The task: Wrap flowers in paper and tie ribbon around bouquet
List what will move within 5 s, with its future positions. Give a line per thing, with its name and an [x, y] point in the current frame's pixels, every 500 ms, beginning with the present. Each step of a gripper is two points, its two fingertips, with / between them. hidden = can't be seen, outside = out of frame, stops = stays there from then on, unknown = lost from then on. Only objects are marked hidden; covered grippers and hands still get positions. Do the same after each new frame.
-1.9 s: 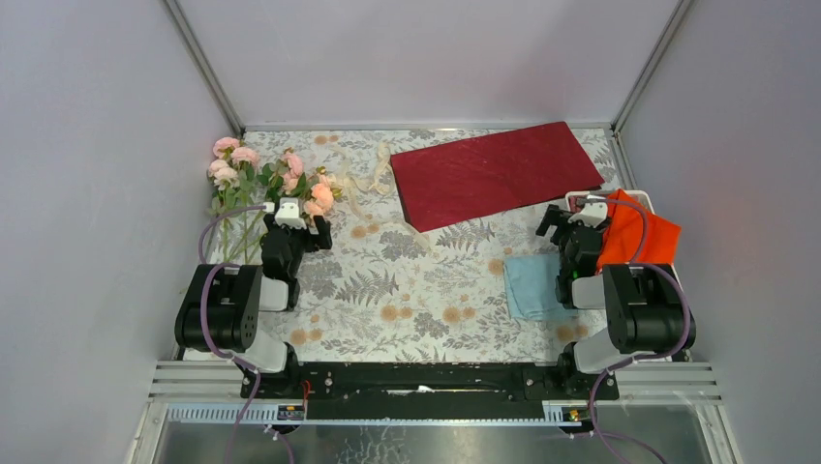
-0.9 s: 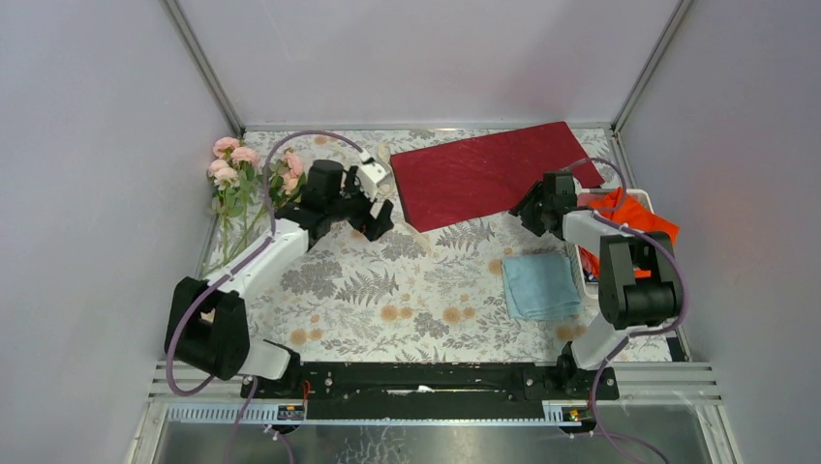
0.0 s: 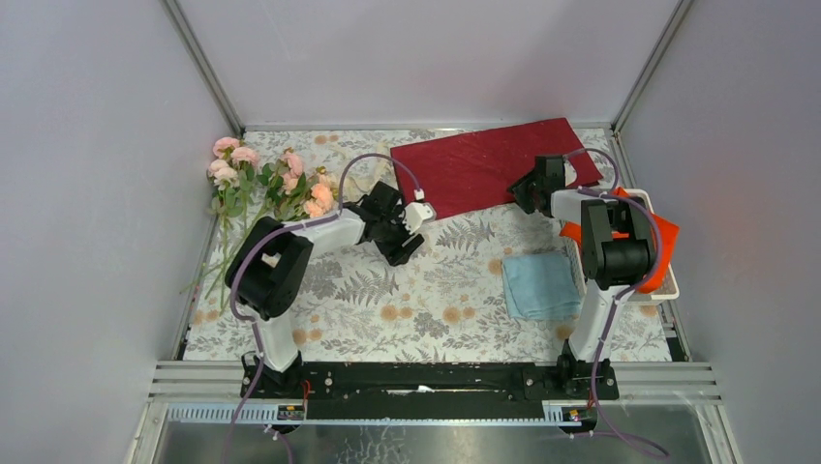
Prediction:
dark red wrapping paper: [494, 168] [496, 162] [499, 155] [502, 153] [504, 153] [500, 141] [466, 151] [473, 155] [443, 174] [402, 197] [376, 213]
robot's left gripper: [394, 242]/[406, 261] [370, 208]/[385, 222] [329, 183]/[347, 194] [324, 179]/[342, 190] [331, 165]/[353, 180] [393, 146]/[412, 178] [423, 148]/[443, 188] [392, 129]/[413, 154] [422, 161]/[422, 161] [331, 145]/[331, 145] [302, 188]/[302, 188]
robot's right gripper: [509, 189]/[516, 200] [505, 182]/[512, 192] [506, 175]/[513, 185] [509, 163]/[515, 173] [516, 160]/[516, 160] [494, 93]/[494, 93] [461, 105]/[461, 105] [458, 113]/[458, 113] [455, 62]/[493, 62] [459, 107]/[493, 108] [471, 169]/[501, 172]

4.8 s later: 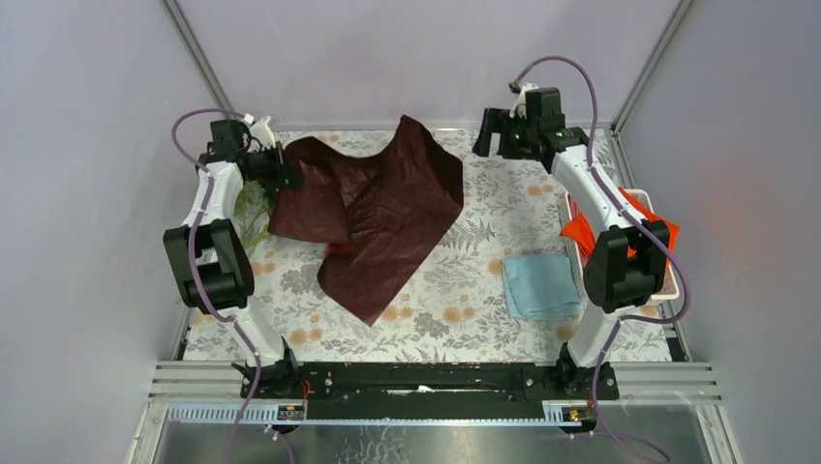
dark red wrapping paper: [375, 213] [379, 212] [383, 213] [392, 215] [408, 215] [427, 216] [447, 218] [452, 231] stops
robot's left gripper: [302, 181]/[302, 181] [300, 195]/[300, 195] [299, 199]/[299, 199] [318, 195]/[318, 195] [332, 193]/[332, 193] [347, 197]/[347, 197] [367, 192]/[367, 192] [330, 167]/[355, 184] [241, 215]/[249, 216] [237, 244]/[250, 250] [242, 243]/[250, 248]
robot's right gripper: [472, 150]/[504, 152] [464, 194]/[490, 201] [460, 175]/[482, 188] [490, 169]/[518, 180] [498, 173]/[527, 181] [501, 192]/[501, 192] [550, 170]/[550, 170] [555, 170]/[580, 176] [507, 166]/[529, 166] [475, 181]/[496, 180] [474, 182]/[495, 180]

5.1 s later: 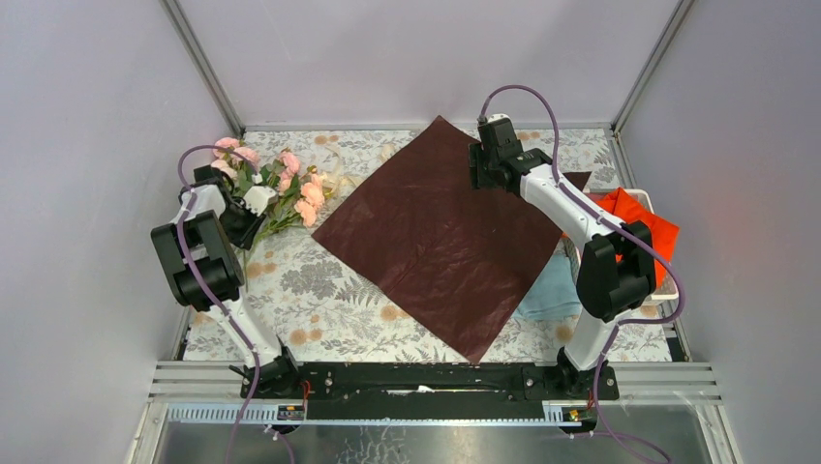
peach rose stem: [278, 222] [268, 212] [240, 165] [282, 131] [324, 136] [416, 163] [450, 190] [449, 201] stops
robot's left gripper: [243, 243]/[249, 247] [248, 247]/[248, 247] [219, 194]/[219, 194] [282, 157]/[282, 157] [321, 160]/[321, 160] [251, 197]/[284, 202] [223, 249]/[257, 252] [235, 244]/[246, 245] [229, 233]/[237, 233] [242, 215]/[251, 216] [243, 216]/[252, 218]
robot's right gripper: [474, 182]/[495, 180] [474, 180]/[496, 179] [459, 172]/[482, 169] [342, 192]/[370, 177] [314, 199]/[314, 199] [431, 199]/[431, 199] [434, 222]/[461, 225] [437, 194]/[468, 196] stops

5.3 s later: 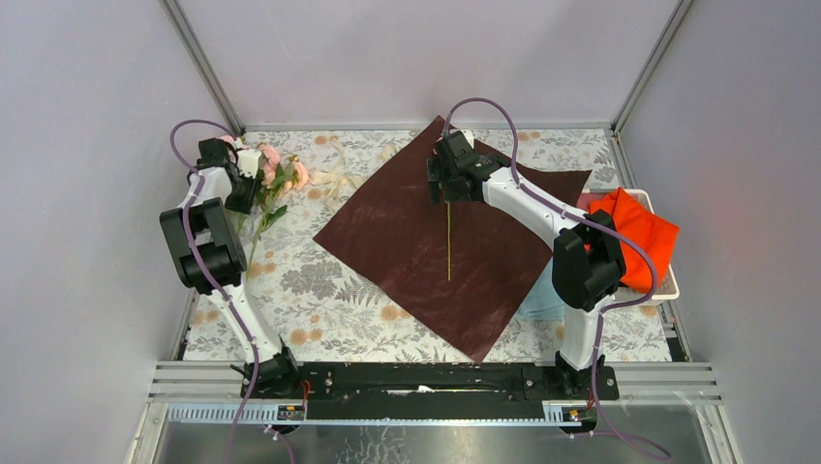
pink rose stem: [248, 205] [245, 201] [230, 176] [263, 181] [287, 179] [421, 165] [466, 186] [473, 195] stops
pink rose stem: [239, 203] [239, 203] [239, 203] [249, 204] [252, 205] [253, 205] [253, 205] [250, 203] [243, 196] [270, 115] [332, 122]
robot's left gripper: [237, 209]/[248, 212] [241, 214]/[242, 214] [232, 189]/[232, 189] [275, 188]/[275, 188] [292, 184]/[292, 184] [236, 195]/[268, 193] [231, 212]/[260, 208] [248, 204]/[260, 201] [245, 196]/[245, 196] [270, 121]/[270, 121] [341, 132]/[341, 132]
robot's right gripper: [436, 198]/[468, 196] [438, 199]/[470, 197] [441, 197]/[473, 194] [322, 211]/[348, 200] [299, 233]/[299, 233] [435, 199]/[435, 200] [448, 231]/[475, 232] [447, 217]/[474, 218] [449, 211]/[477, 212] [395, 190]/[426, 184] [320, 174]/[339, 169]

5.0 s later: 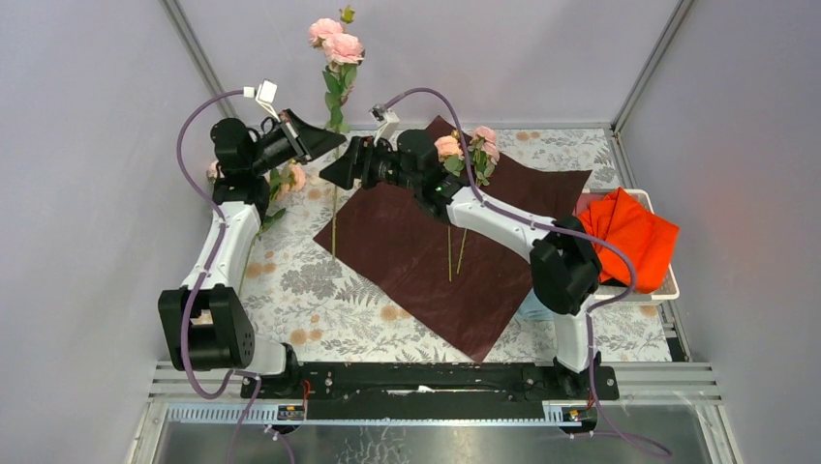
pink rose stem: [336, 123] [425, 154] [459, 196] stops
peach rose stem: [271, 215] [271, 215] [271, 215] [271, 215] [259, 177] [314, 139] [396, 132] [442, 156] [434, 193] [432, 203] [432, 203]
pale pink rose stem: [224, 218] hidden [224, 218] [224, 218] [224, 218] hidden hidden hidden [224, 218] [262, 197] [312, 168]
robot's left gripper: [342, 133]/[342, 133] [297, 150]/[327, 154] [221, 228]/[255, 228] [238, 241]/[263, 243] [249, 230]/[249, 230] [321, 165]/[321, 165] [319, 149]/[334, 149] [213, 212]/[249, 213] [205, 229]/[230, 229] [229, 220]/[229, 220] [280, 157]/[280, 157]
robot's right gripper: [321, 173]/[337, 170] [412, 185]/[412, 185] [449, 217]/[462, 218] [448, 214]/[469, 214] [438, 196]/[470, 194] [315, 201]/[344, 185] [349, 193]/[349, 192] [452, 204]/[453, 204] [441, 218]/[464, 218] [444, 200]/[469, 200] [354, 207]/[382, 195]

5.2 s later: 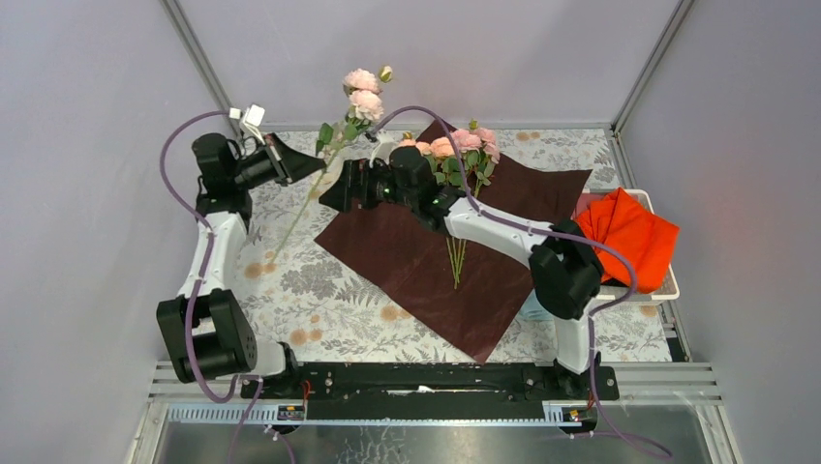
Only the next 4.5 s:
dark red wrapping paper: [452, 235] [452, 235] [452, 235] [452, 235] [452, 235] [453, 235] [453, 234] [433, 234] stops
peach rose stem: [446, 201] [446, 201] [448, 201] [449, 201] [449, 201] [449, 201] [446, 201] [426, 203] [418, 205] [418, 205]
pink rose stem: [473, 195] [473, 195] [473, 195] [473, 195] [473, 195] [473, 195] [470, 195] [452, 198] [444, 199] [444, 200]
pink rose stem: [462, 199] [462, 199] [462, 199] [462, 199] [462, 199] [462, 199] [459, 199] [440, 201] [432, 202] [432, 203]
peach rose stem: [432, 203] [432, 203] [432, 203] [432, 203] [432, 203] [432, 203] [429, 203] [408, 204] [400, 206] [400, 206]
pale pink rose stem: [335, 155] [378, 161] [422, 183] [440, 196] [440, 196] [440, 196] [436, 197] [415, 199] [407, 201] [408, 201]
robot's left gripper: [323, 159]/[323, 159] [344, 165]/[349, 163] [311, 212]/[336, 207] [303, 255]/[328, 241] [313, 253]/[332, 232] [320, 235]/[341, 215] [355, 234]/[366, 225] [342, 224]/[342, 224] [333, 233]/[333, 233] [333, 234]/[333, 234]
robot's right gripper: [320, 199]/[344, 193] [332, 192]/[332, 192] [429, 207]/[443, 208] [491, 205]/[521, 210] [539, 223]/[567, 236] [538, 232]/[566, 245] [530, 232]/[552, 241] [519, 237]/[519, 237] [522, 207]/[546, 213] [424, 287]/[435, 262]

